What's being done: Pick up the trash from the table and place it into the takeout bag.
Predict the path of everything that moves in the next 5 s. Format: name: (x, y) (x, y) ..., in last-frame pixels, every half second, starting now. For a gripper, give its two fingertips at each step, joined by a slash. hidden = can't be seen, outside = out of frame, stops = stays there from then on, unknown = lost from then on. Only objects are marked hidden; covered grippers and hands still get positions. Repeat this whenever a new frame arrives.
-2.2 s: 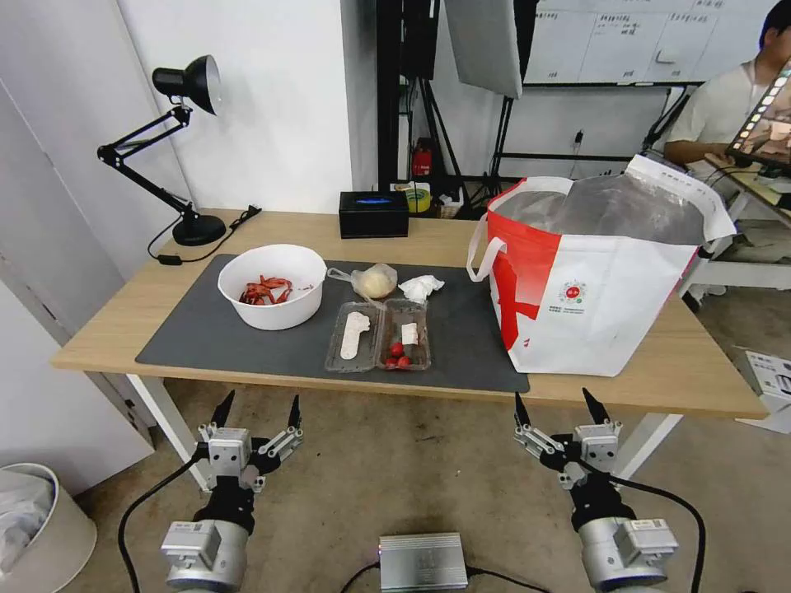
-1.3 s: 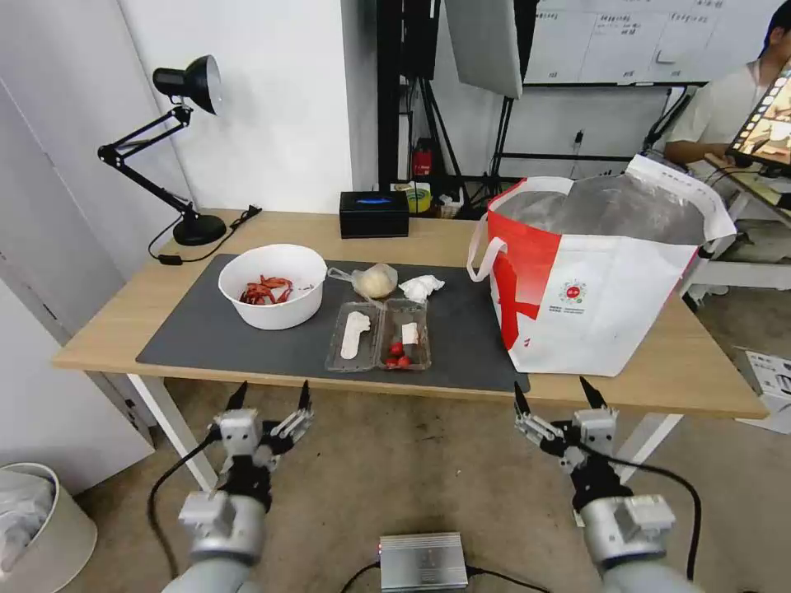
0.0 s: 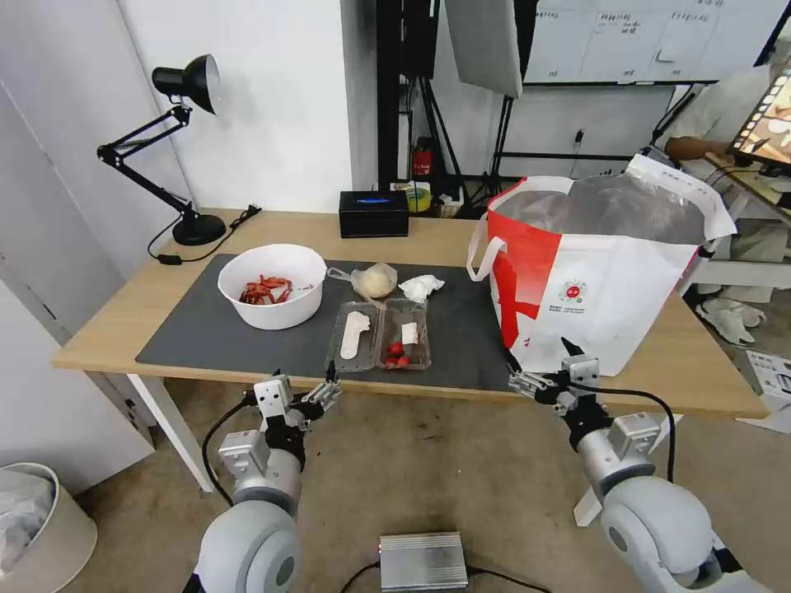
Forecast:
clear plastic clamshell box: (378, 336) (378, 336) (378, 336) (378, 336) (378, 336) (378, 336) (379, 334) (381, 329) (395, 328) (403, 332) (404, 332)
robot's left gripper: (278, 373)/(334, 363) (282, 376)/(334, 360) (352, 383)/(381, 343) (355, 386)/(384, 347) (358, 382)/(386, 343) (358, 379)/(385, 340) (361, 371)/(386, 331) (354, 360)/(378, 319) (364, 351)/(387, 311) (375, 348)/(398, 308) (361, 333)/(396, 304)
robot's right gripper: (566, 342)/(509, 351) (532, 337)/(479, 350) (537, 335)/(484, 347) (541, 336)/(488, 348) (543, 337)/(490, 348) (545, 339)/(491, 349) (547, 340)/(493, 351) (544, 344)/(491, 354) (544, 345)/(490, 355) (546, 342)/(491, 352) (544, 338)/(490, 347)

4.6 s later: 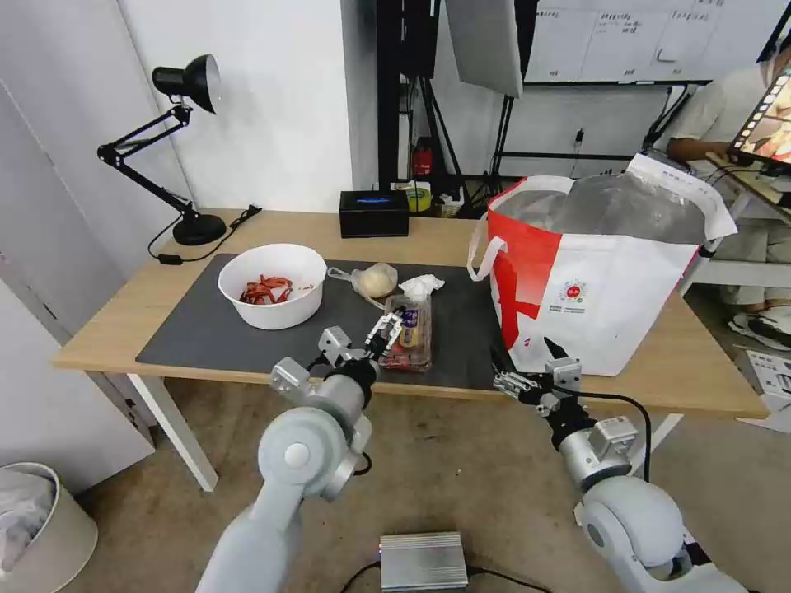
robot's left gripper: (381, 348)/(404, 308) (353, 321)/(392, 302) (392, 317)/(410, 325) (411, 341)/(411, 341) (408, 342)/(409, 342) (409, 345)/(409, 345) (409, 345)/(410, 345) stops
robot's right gripper: (546, 341)/(492, 351) (543, 336)/(489, 344) (529, 331)/(480, 334) (502, 333)/(458, 330) (472, 312)/(433, 299) (453, 320)/(416, 303) (445, 320)/(408, 303) (439, 318)/(402, 302) (431, 320)/(395, 303) (427, 322)/(391, 304) (423, 322)/(400, 311)

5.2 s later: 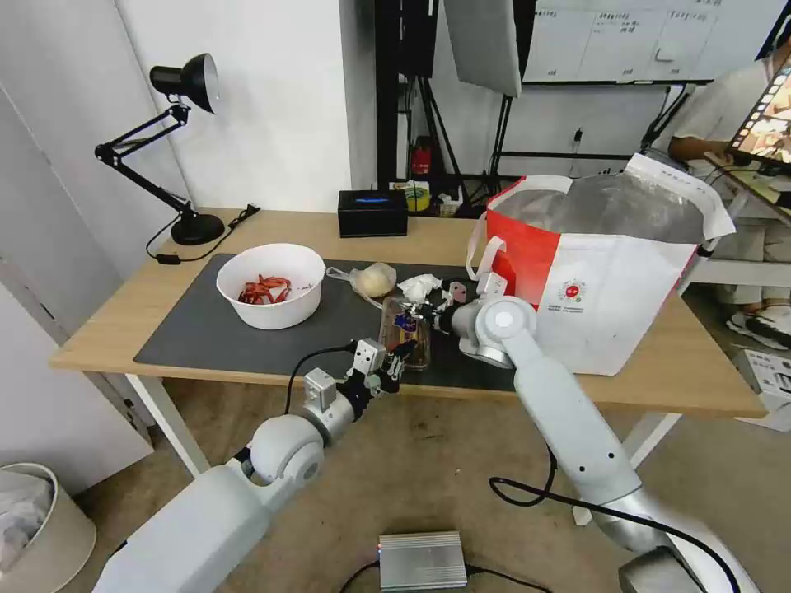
clear plastic clamshell box: (404, 332) (407, 332) (411, 327) (415, 321) (456, 281) (522, 219) (588, 156) (610, 155) (603, 188) hidden hidden
robot's left gripper: (415, 342)/(415, 342) (414, 337)/(414, 338) (386, 333)/(387, 333) (362, 347)/(363, 347) (330, 336)/(359, 346) (296, 348)/(346, 360) (303, 353)/(353, 364) (309, 351)/(358, 362) stops
robot's right gripper: (420, 322)/(405, 314) (416, 318)/(416, 318) (418, 317)/(417, 316) (420, 302)/(420, 302) (428, 269)/(428, 269) (487, 160)/(486, 160) (611, 85)/(610, 85) (642, 114)/(641, 114) (624, 154)/(623, 154) (640, 164)/(617, 156) (653, 171)/(603, 153)

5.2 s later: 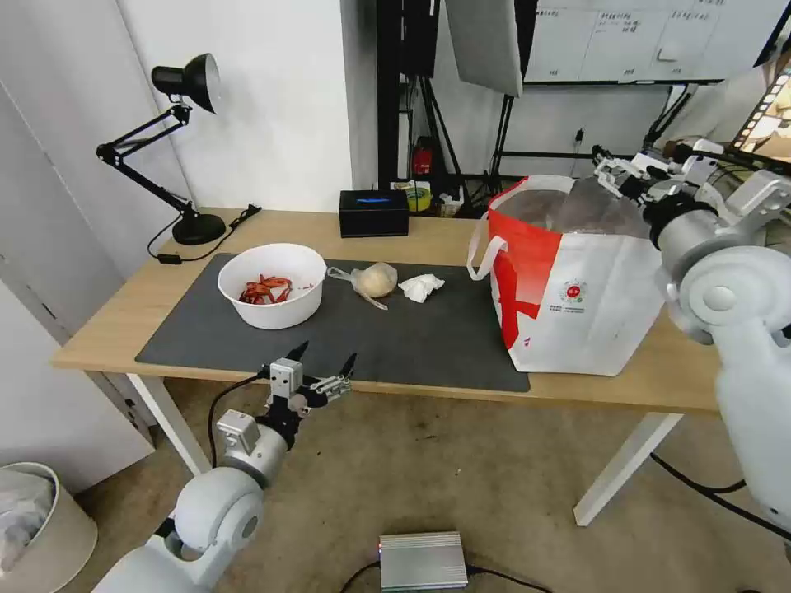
robot's left gripper: (305, 344)/(355, 355) (292, 342)/(342, 353) (272, 350)/(323, 360) (262, 361)/(312, 374) (259, 370)/(309, 382) (260, 370)/(310, 381) (259, 368)/(309, 378) (251, 372)/(303, 380) (250, 376)/(303, 384) (255, 376)/(306, 384) (260, 376)/(311, 384)
robot's right gripper: (649, 168)/(596, 148) (561, 206)/(507, 212) (534, 307)/(485, 327) (538, 360)/(489, 376) (543, 370)/(492, 383) (550, 375)/(498, 384) (520, 359)/(471, 366) (467, 309)/(418, 315) (446, 273)/(399, 275) (449, 275)/(406, 277) (443, 279)/(401, 283)

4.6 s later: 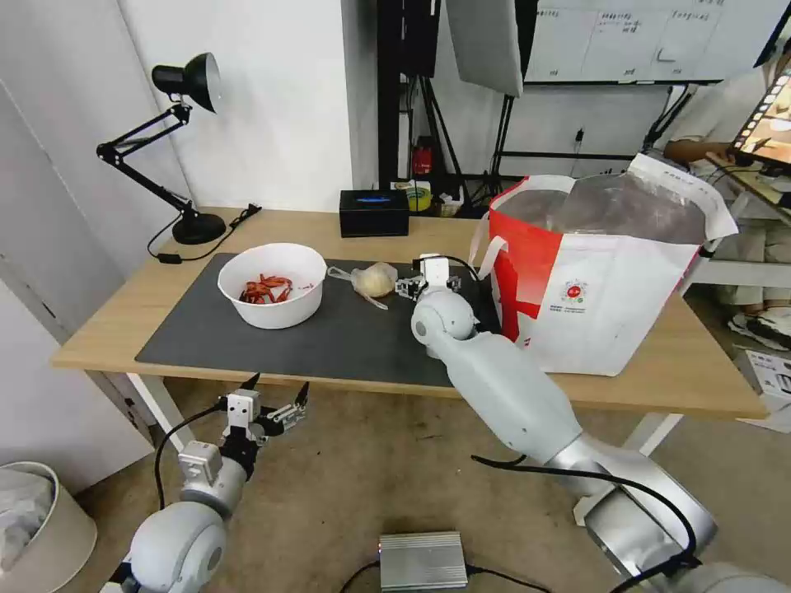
crumpled white tissue: (420, 288) (420, 288) (420, 288) (420, 287) (421, 284) (439, 275) (457, 265) (546, 179) (586, 172) (584, 186) hidden
robot's left gripper: (257, 377)/(308, 384) (260, 376)/(311, 384) (261, 375)/(312, 383) (263, 377)/(315, 385) (265, 376)/(316, 384) (264, 376)/(315, 384) (265, 377)/(317, 384) (269, 382)/(322, 390) stops
robot's right gripper: (448, 276)/(405, 279) (440, 279)/(399, 283) (441, 283)/(400, 287) (433, 289)/(410, 291) (425, 292)/(423, 292) (422, 278)/(422, 278) (442, 290)/(442, 290) (545, 197)/(545, 197) (591, 184)/(591, 184) (600, 202)/(578, 198) (624, 206)/(566, 197)

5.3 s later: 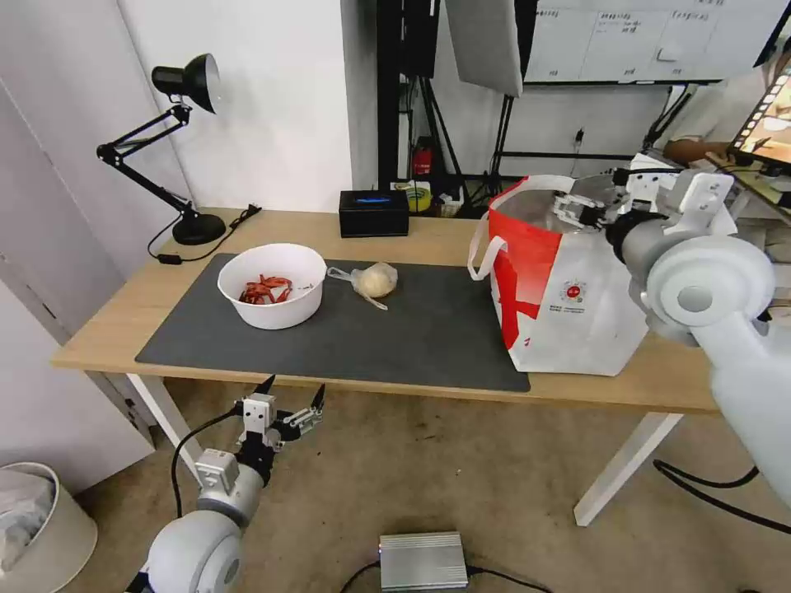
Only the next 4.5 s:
robot's right gripper: (616, 201)/(555, 193) (504, 212)/(455, 222) (473, 315)/(428, 336) (477, 330)/(433, 350) (442, 303)/(399, 319) (407, 262)/(368, 273) (387, 260)/(350, 272) (392, 270)/(355, 282) (390, 276)/(360, 285) (384, 280)/(374, 283)

